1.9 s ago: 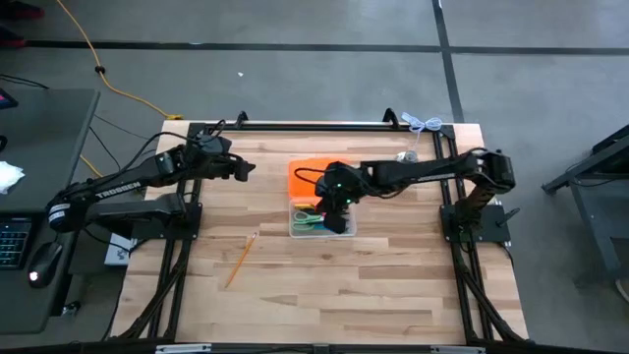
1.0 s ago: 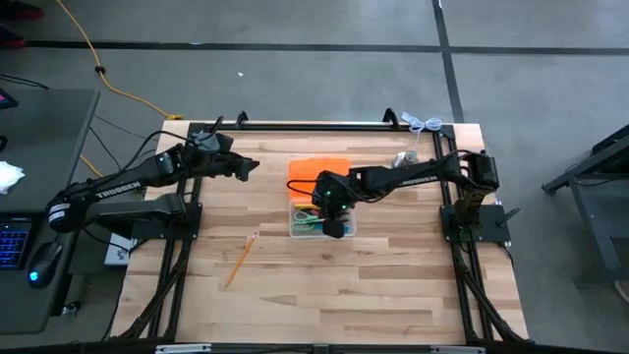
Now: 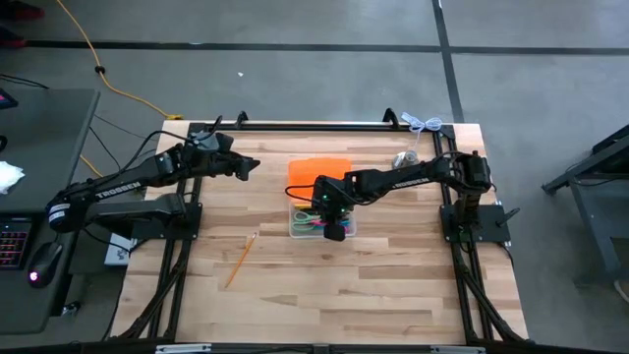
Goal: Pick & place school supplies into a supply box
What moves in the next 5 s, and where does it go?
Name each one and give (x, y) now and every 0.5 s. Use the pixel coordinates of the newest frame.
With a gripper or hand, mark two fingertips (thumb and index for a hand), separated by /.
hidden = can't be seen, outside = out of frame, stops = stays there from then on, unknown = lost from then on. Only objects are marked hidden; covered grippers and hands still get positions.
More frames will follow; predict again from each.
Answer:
robot's left gripper: (253, 159)/(260, 162) (255, 162)/(261, 165) (262, 178)/(266, 183) (260, 199)/(264, 204) (247, 222)/(254, 225) (238, 242)/(249, 244) (237, 247)/(248, 249) (239, 247)/(250, 249) (240, 246)/(251, 248) (242, 250)/(253, 253) (242, 251)/(253, 254)
robot's right gripper: (320, 222)/(320, 220) (317, 220)/(317, 216) (321, 204)/(320, 201) (351, 185)/(351, 182) (383, 175)/(383, 172) (402, 164)/(402, 161) (413, 166)/(413, 163) (416, 171)/(416, 168) (411, 181)/(411, 179) stops

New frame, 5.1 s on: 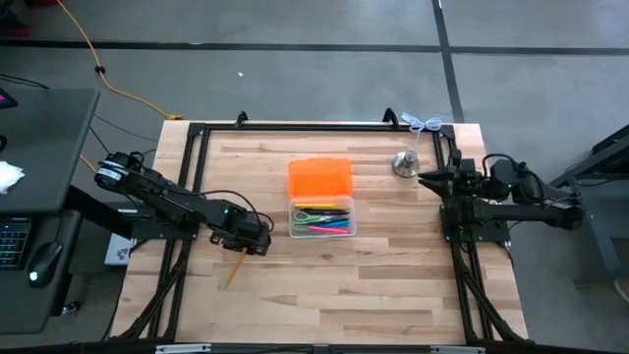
orange pencil: (241, 261) (241, 261) (241, 261) (241, 261) (241, 261) (241, 261) (241, 261) (241, 261) (247, 256) (254, 252) (269, 235)
robot's left gripper: (242, 252)/(253, 254) (240, 251)/(251, 254) (240, 251)/(251, 254) (240, 252)/(251, 255) (234, 255)/(245, 258) (233, 257)/(244, 260) (233, 255)/(244, 257) (238, 254)/(244, 255) (246, 250)/(247, 250) (253, 247)/(255, 247) (268, 231)/(270, 232)
robot's right gripper: (414, 181)/(414, 177) (413, 184)/(413, 181) (409, 187)/(409, 184) (397, 192)/(397, 190) stops

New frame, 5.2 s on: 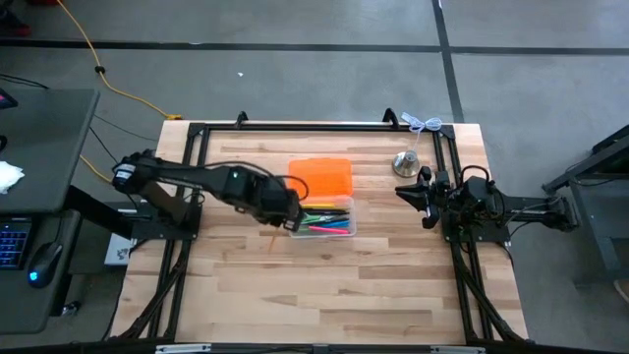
orange pencil: (278, 225) (288, 218) (303, 210) (317, 204) (322, 203) (322, 206) (322, 211) (321, 215) stops
robot's left gripper: (278, 219)/(280, 220) (287, 205)/(289, 205) (301, 208)/(303, 209) (313, 197)/(314, 198) (319, 195)/(320, 197) (320, 200)/(320, 201) (323, 205)/(323, 207) (324, 213)/(324, 215) (320, 217)/(321, 219) stops

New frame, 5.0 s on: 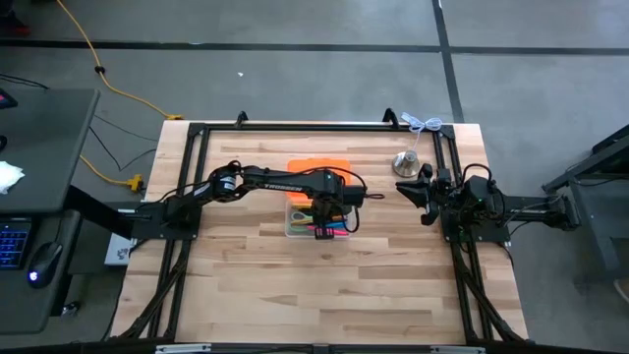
robot's left gripper: (320, 218)/(320, 219) (320, 215)/(321, 222) (325, 206)/(327, 216) (314, 190)/(316, 199) (307, 166)/(311, 176) (291, 150)/(295, 160) (269, 149)/(272, 160) (256, 169)/(258, 181) (257, 191)/(259, 203) (254, 213)/(256, 223) (249, 219)/(249, 228)

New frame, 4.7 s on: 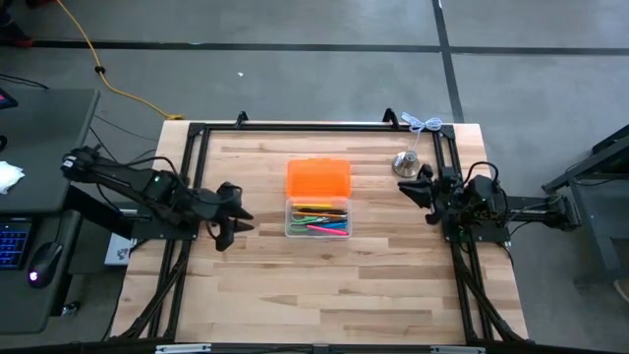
robot's left gripper: (253, 216)/(254, 226) (247, 220)/(248, 228) (249, 221)/(248, 229) (253, 224)/(252, 232) (253, 216)/(253, 223) (249, 207)/(249, 215) (249, 208)/(249, 215) (251, 196)/(251, 203) (251, 198)/(250, 206) stops
robot's right gripper: (398, 187)/(398, 185) (398, 190)/(398, 188) (399, 190)/(398, 187) (399, 189)/(398, 187) (401, 189)/(400, 186) (400, 181)/(400, 178) (400, 184)/(399, 182) (400, 185)/(400, 182) (400, 189)/(399, 186) (402, 198)/(401, 195) (400, 199)/(399, 196)

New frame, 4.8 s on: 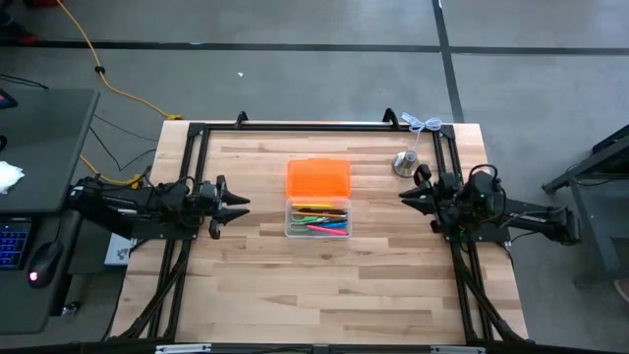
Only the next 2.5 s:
human hand: outside outside outside (15, 277)/(39, 265) (41, 248)/(59, 249) (40, 249)/(57, 250)

